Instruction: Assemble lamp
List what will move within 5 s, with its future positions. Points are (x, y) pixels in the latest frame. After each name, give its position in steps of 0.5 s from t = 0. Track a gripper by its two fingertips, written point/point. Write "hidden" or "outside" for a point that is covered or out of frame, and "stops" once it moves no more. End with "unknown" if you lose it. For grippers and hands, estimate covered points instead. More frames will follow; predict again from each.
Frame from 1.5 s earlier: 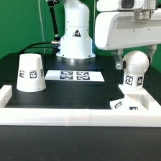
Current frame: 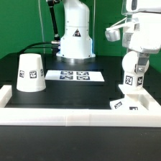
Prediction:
white lamp bulb: (135, 70) (133, 69) (132, 69) (133, 69) (133, 69) (133, 69) (133, 69) (131, 69) stops
white lamp base: (130, 102) (129, 102) (129, 102) (130, 102) (130, 102) (130, 102) (130, 102) (126, 101) stops
gripper: (139, 72)/(131, 68) (137, 72)/(132, 68) (128, 71)/(136, 68) (123, 70)/(141, 69) (121, 70)/(144, 69) (121, 69)/(146, 70) (122, 69)/(146, 71) (125, 68)/(140, 72) (125, 67)/(141, 72) (130, 57)/(150, 60) (128, 55)/(148, 58)

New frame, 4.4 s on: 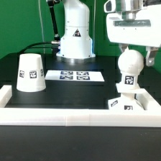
gripper: (129, 60)/(148, 63) (128, 55)/(148, 58) (120, 56)/(144, 57) (113, 56)/(138, 58) (80, 56)/(106, 57) (65, 56)/(90, 57) (40, 52)/(65, 53) (29, 53)/(53, 54) (32, 54)/(55, 55) (32, 60)/(55, 62) (35, 63)/(50, 64)

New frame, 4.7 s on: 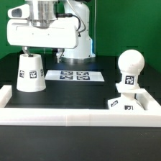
white lampshade: (31, 73) (33, 74) (43, 71) (59, 59) (78, 44) (84, 41) (103, 26) (125, 29) (132, 45) (133, 59) (130, 69)
gripper: (32, 61)/(54, 63) (39, 64)/(47, 64) (46, 64)/(47, 64) (70, 50)/(72, 50) (97, 26)/(99, 26) (95, 29)/(97, 29) (118, 10)/(120, 10) (142, 12)/(144, 12) (147, 33)/(149, 33) (148, 49)/(150, 49) (145, 50)/(148, 50)

